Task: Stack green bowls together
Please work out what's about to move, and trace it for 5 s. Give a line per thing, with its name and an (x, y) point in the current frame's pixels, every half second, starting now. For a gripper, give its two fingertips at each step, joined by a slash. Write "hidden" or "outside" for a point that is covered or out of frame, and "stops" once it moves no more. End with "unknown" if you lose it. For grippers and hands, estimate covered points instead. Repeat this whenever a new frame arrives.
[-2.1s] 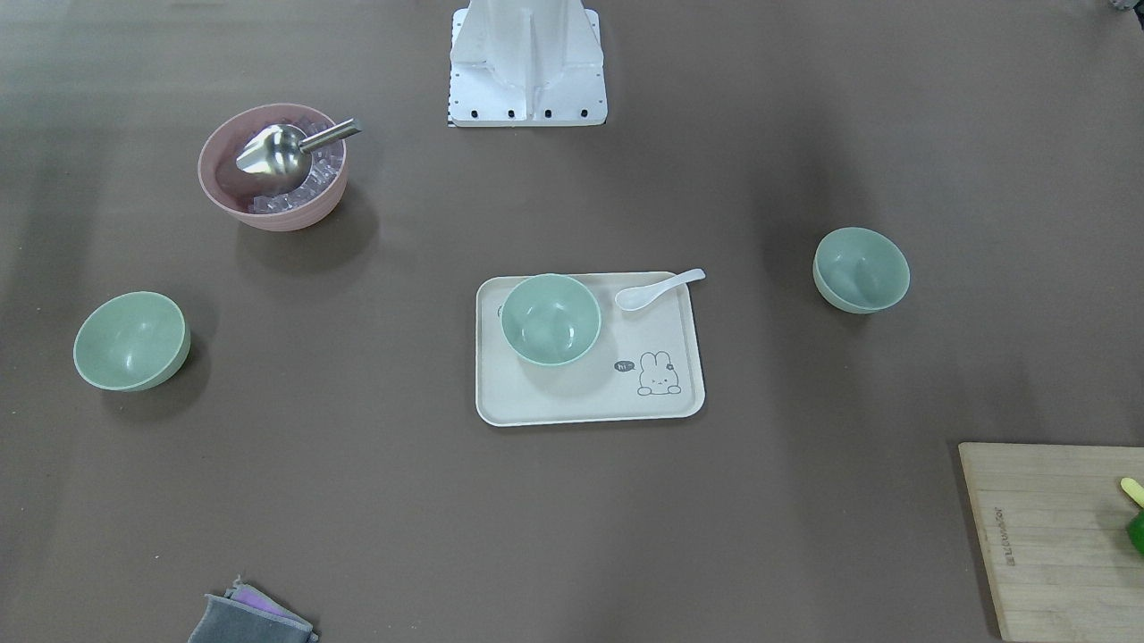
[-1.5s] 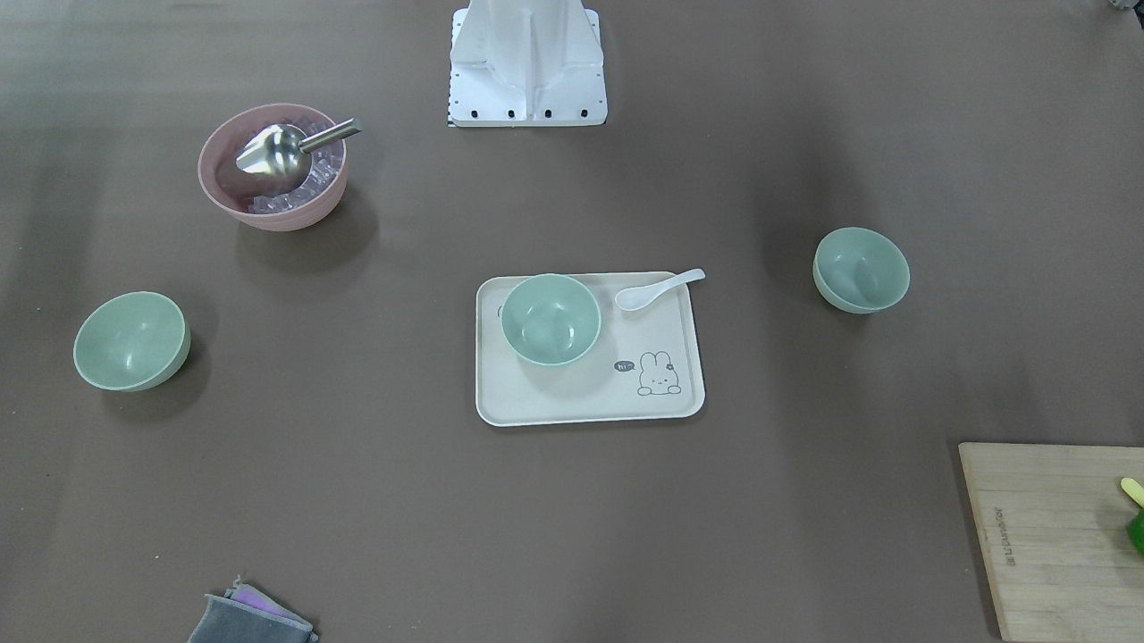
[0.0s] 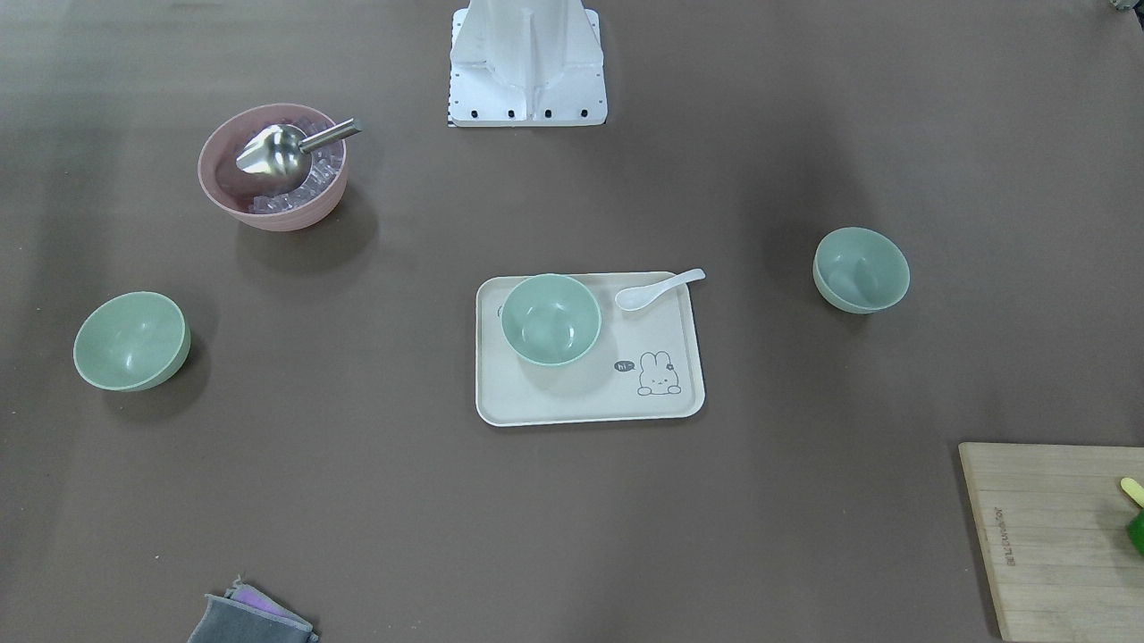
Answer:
robot's left gripper: outside outside outside outside/(1133, 254) (1091, 283)/(1026, 268) (988, 291)/(928, 283) (938, 287)/(887, 280) (916, 285)/(890, 281) (914, 280)/(897, 277) stops
robot's right gripper: outside outside outside outside outside (3, 242)/outside stops

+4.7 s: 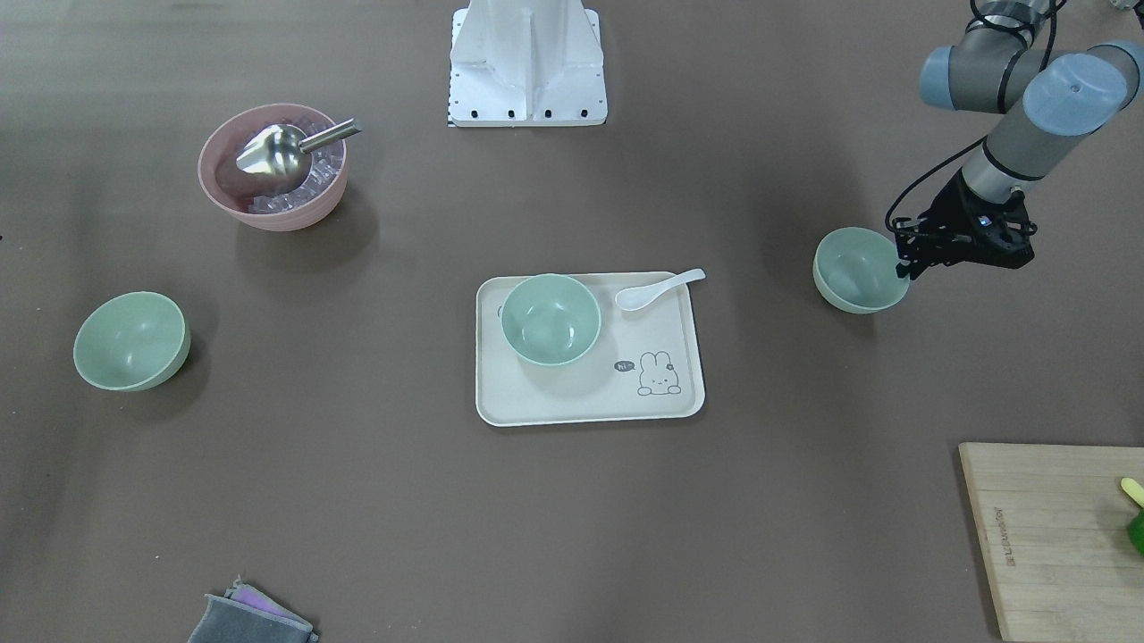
green bowl: (862, 270) (862, 270) (860, 269) (851, 266) (820, 256) (763, 250) (677, 249) (560, 252) (540, 276) (541, 287) (541, 297)
robot's left gripper: (907, 279)/(898, 277) (907, 279)/(898, 277) (905, 279)/(899, 278) (898, 277)/(896, 276) (874, 261)/(872, 261) (800, 263)/(797, 262) (676, 247)/(673, 247) (613, 255)/(610, 255) (593, 276)/(590, 276) (591, 293)/(588, 293) (590, 300)/(588, 300)

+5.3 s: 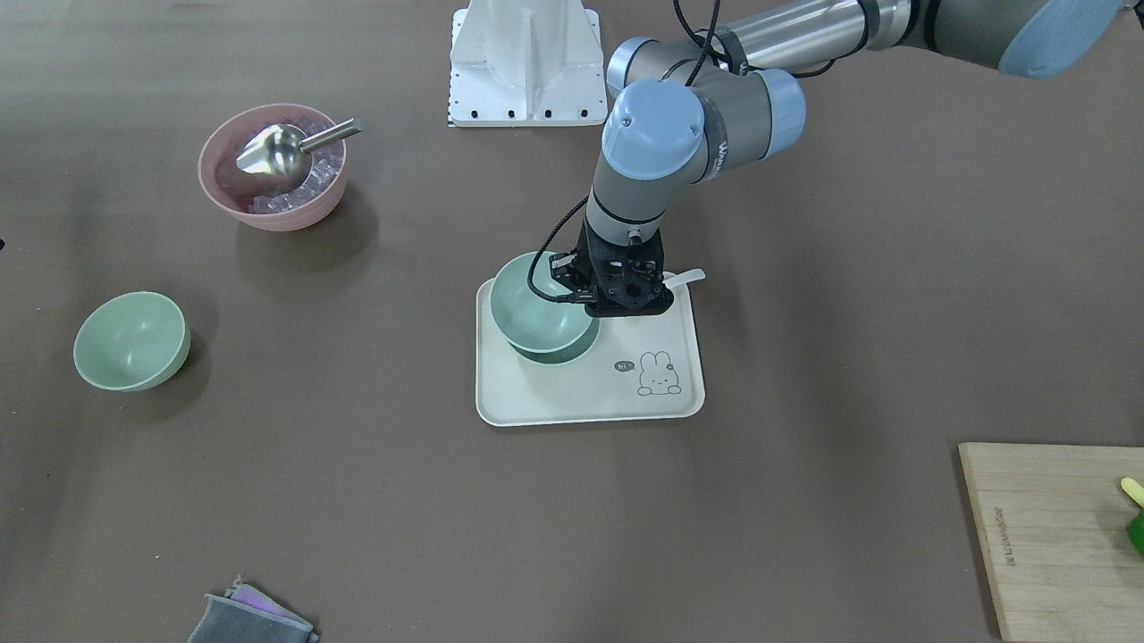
robot's left gripper: (592, 302)/(589, 302) (594, 304)/(592, 304) (593, 312)/(590, 313) (594, 314)/(591, 314) (597, 315)/(594, 315) (598, 315)/(595, 315) (596, 315)/(593, 315) (594, 314)/(592, 315) (597, 315)/(589, 315) (621, 307)/(562, 304) (655, 269)/(585, 265)

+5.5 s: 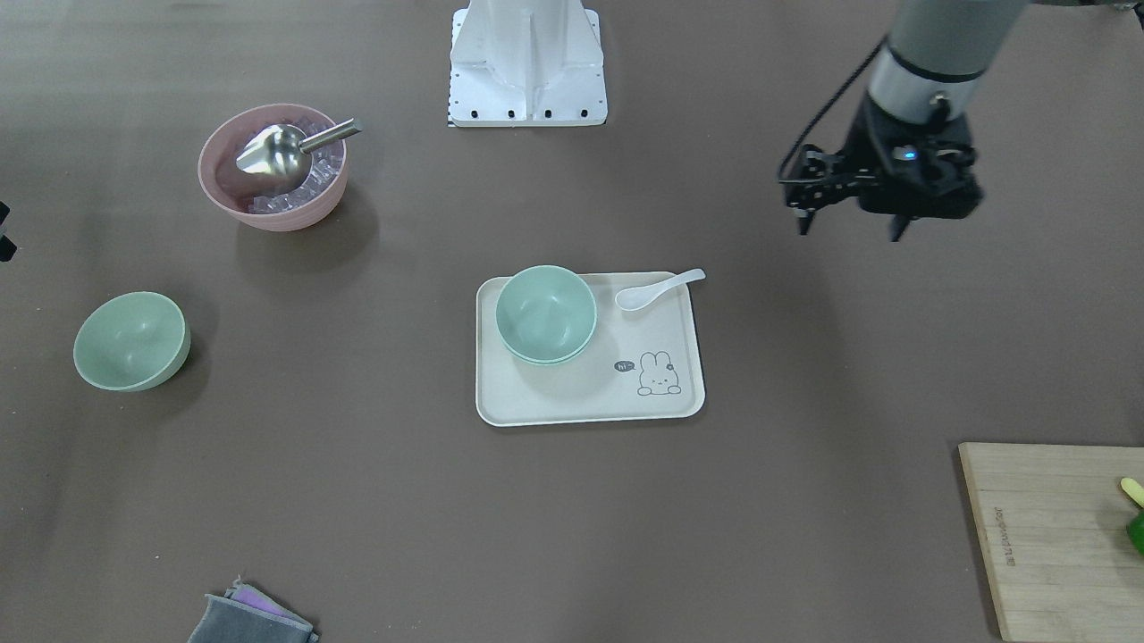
green bowl: (132, 341) (132, 341) (132, 341) (132, 341) (132, 341) (132, 341) (132, 341) (132, 341) (138, 341) (164, 342) (189, 343)
robot's left gripper: (878, 237)/(795, 230) outside/(1123, 221) outside outside stops
robot's right gripper: (11, 256)/outside (23, 269)/outside (94, 317)/(16, 318) (96, 336)/(31, 334) (87, 340)/(45, 339) (96, 339)/(59, 337) (104, 337)/(72, 336) (98, 337)/(78, 336) (97, 336)/(77, 335) (91, 336)/(85, 336) (115, 341)/(111, 341)

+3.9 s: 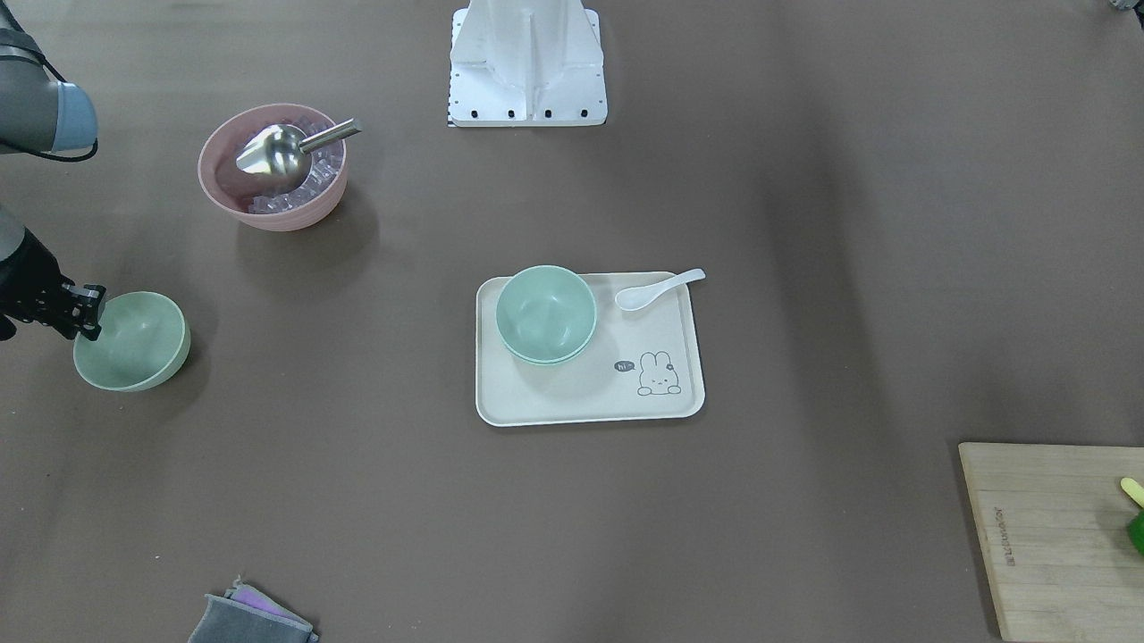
green bowl: (132, 341) (157, 342) (183, 342) (231, 338) (354, 318) (439, 306) (495, 301) (532, 299) (535, 301) stops
robot's right gripper: (98, 336)/(77, 335) (93, 336)/(83, 336) (105, 339)/(100, 339) (177, 345)/(173, 345) (349, 314)/(346, 314) (447, 280)/(444, 280) (479, 288)/(475, 288) (483, 303)/(479, 303) (489, 304)/(485, 303) stops

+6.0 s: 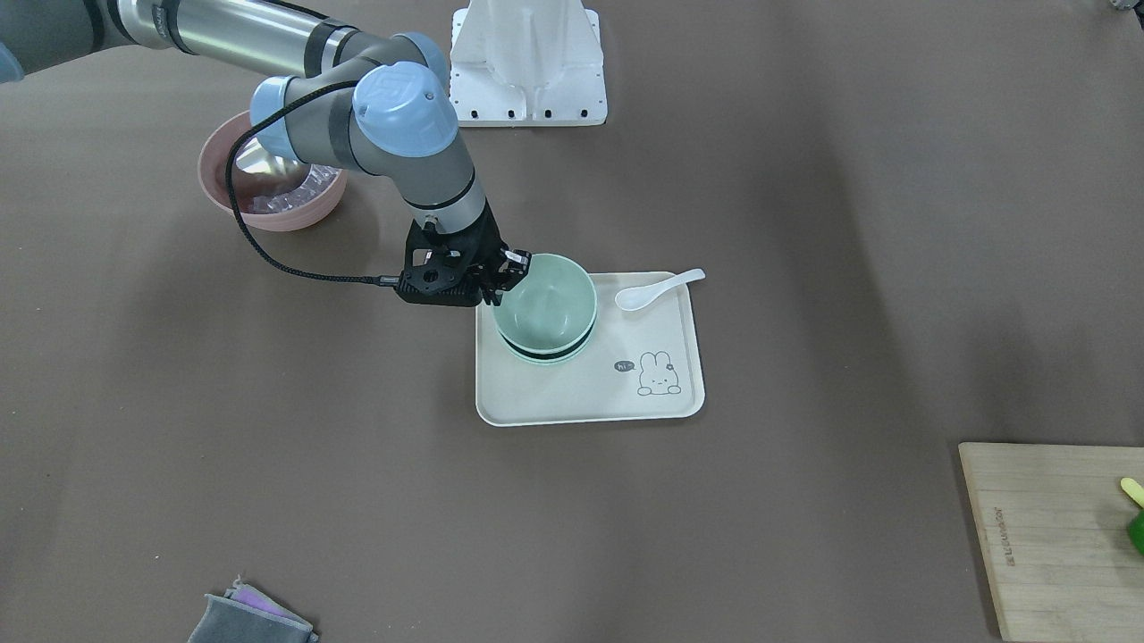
robot's right gripper: (498, 306)/(494, 306) (497, 306)/(494, 306) (497, 308)/(494, 308) (497, 310)/(494, 310) (501, 311)/(496, 310) (526, 310)/(477, 308) (501, 332)/(435, 325) (366, 355)/(295, 353) (115, 360)/(32, 363) outside outside

